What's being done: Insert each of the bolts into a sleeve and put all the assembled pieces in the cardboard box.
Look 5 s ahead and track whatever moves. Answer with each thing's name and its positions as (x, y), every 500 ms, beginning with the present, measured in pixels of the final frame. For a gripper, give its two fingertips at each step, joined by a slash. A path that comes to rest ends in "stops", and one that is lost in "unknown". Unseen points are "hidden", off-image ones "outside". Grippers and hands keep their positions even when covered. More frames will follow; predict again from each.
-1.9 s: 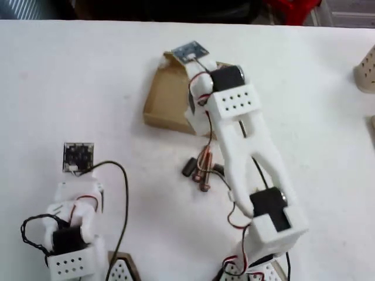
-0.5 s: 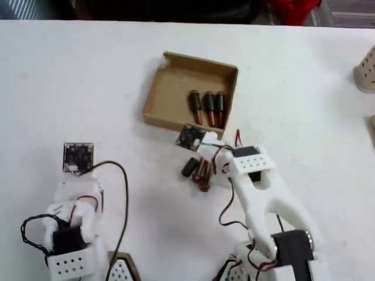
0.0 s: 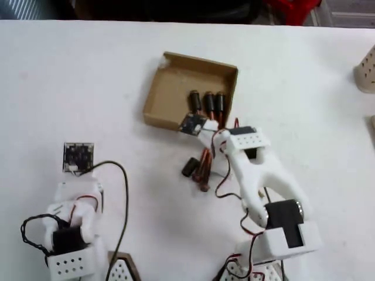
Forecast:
copper bolt: (202, 164) (202, 164) (202, 164) (202, 164) (202, 164) hidden hidden hidden hidden (109, 127) (104, 134)
left gripper: (84, 186)/(91, 186) (84, 186)/(91, 186) (86, 182)/(93, 182) (126, 171)/(136, 172) (167, 160)/(178, 161) (199, 166)/(214, 176) (196, 163)/(210, 167) (198, 163)/(206, 167) (158, 147)/(165, 148) (117, 131)/(125, 129) (92, 133)/(101, 132)
right gripper: (220, 167)/(226, 157) (244, 160)/(254, 157) (264, 182)/(274, 181) (268, 184)/(278, 184) (272, 186)/(282, 187) stops

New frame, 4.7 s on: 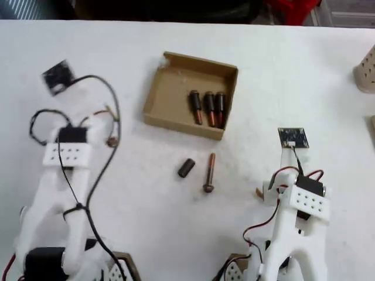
copper bolt: (109, 127) (100, 139) (91, 150) (83, 162) hidden hidden hidden (98, 161) hidden hidden hidden
left gripper: (101, 124)/(108, 122) (87, 140)/(95, 138) (73, 155)/(82, 155) (59, 170)/(69, 172) (67, 170)/(81, 173) (76, 169)/(91, 174) (89, 163)/(100, 167) (92, 159)/(103, 163) (87, 163)/(101, 169) (98, 156)/(107, 161) (99, 143)/(108, 150)

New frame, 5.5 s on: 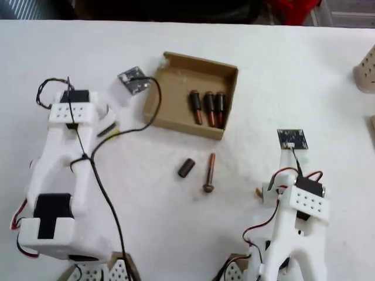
copper bolt: hidden hidden hidden hidden hidden (107, 139) (114, 140) (118, 142) (120, 142) (120, 139) (119, 136)
left gripper: (97, 130)/(107, 138) (101, 135)/(111, 145) (104, 132)/(112, 140) (104, 129)/(112, 135) (104, 124)/(112, 127) (104, 126)/(113, 125) (111, 130)/(120, 132) (115, 136)/(125, 139) (117, 136)/(125, 139) (116, 133)/(124, 135) (113, 128)/(121, 128)
right gripper: (272, 188)/(282, 188) (272, 188)/(282, 188) (272, 188)/(282, 188) (272, 188)/(282, 188) (272, 188)/(282, 188) (272, 188)/(282, 188) (272, 188)/(282, 188) (272, 188)/(282, 188) (272, 188)/(282, 188) (269, 184)/(279, 185) (248, 167)/(259, 166)

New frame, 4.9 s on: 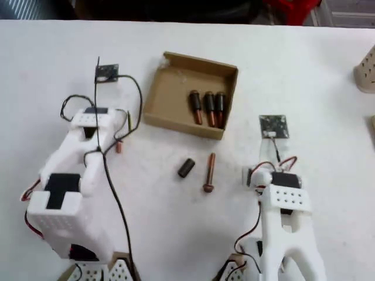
copper bolt: (119, 136) hidden hidden hidden hidden hidden hidden hidden (103, 98) (123, 99) (141, 100)
black sleeve: hidden hidden (188, 138) (183, 129) (176, 136) (171, 133) (162, 130) (149, 141) (149, 140) hidden hidden
left gripper: (114, 129)/(121, 129) (110, 126)/(118, 126) (107, 123)/(114, 122) (107, 123)/(114, 122) (107, 123)/(114, 122) (107, 123)/(114, 122) (105, 122)/(112, 121) (97, 113)/(105, 112) (99, 100)/(107, 99) (120, 102)/(128, 101) (138, 103)/(147, 103)
right gripper: (255, 170)/(266, 170) (218, 155)/(230, 153) (181, 139)/(193, 135) (176, 130)/(189, 126) (169, 137)/(182, 133) (163, 133)/(176, 129) (156, 131)/(168, 127) (142, 142)/(154, 137) stops

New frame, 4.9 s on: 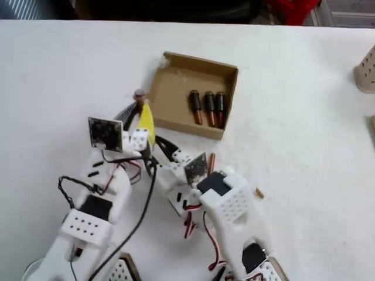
copper bolt: (139, 100) (146, 103) (151, 105) (150, 110) (152, 119) (155, 126) (158, 131) (158, 132) (158, 132) hidden hidden
left gripper: (137, 102)/(145, 103) (143, 104)/(152, 105) (147, 106)/(156, 107) (146, 110)/(155, 112) (148, 120)/(157, 120) (146, 125)/(160, 126) (141, 126)/(162, 128) (142, 131)/(177, 137) (140, 120)/(175, 125) (130, 112)/(167, 116) (108, 125)/(132, 126)
right gripper: (143, 141)/(155, 136) (143, 141)/(155, 136) (143, 141)/(155, 136) (143, 141)/(155, 136) (146, 139)/(159, 134) (150, 137)/(162, 133) stops

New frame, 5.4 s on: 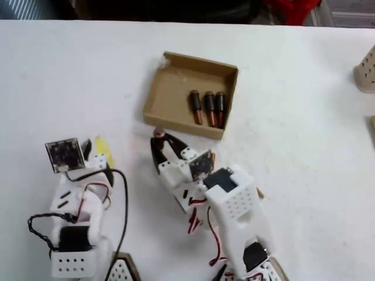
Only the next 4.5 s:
copper bolt: (159, 135) (171, 120) (182, 104) (179, 72) (181, 79) (182, 89) (184, 98) (186, 105) stops
black sleeve: (159, 140) (171, 125) (182, 109) (179, 76) hidden hidden hidden hidden hidden (185, 99)
left gripper: (88, 139)/(98, 137) (92, 157)/(102, 155) (96, 174)/(105, 174) stops
right gripper: (152, 138)/(165, 134) (163, 123)/(177, 119) (175, 107)/(189, 104) (172, 75)/(185, 73) (176, 81)/(188, 78) (178, 89)/(190, 85) (179, 95)/(191, 92) (182, 106)/(194, 102) (196, 136)/(205, 128) (209, 166)/(215, 155)

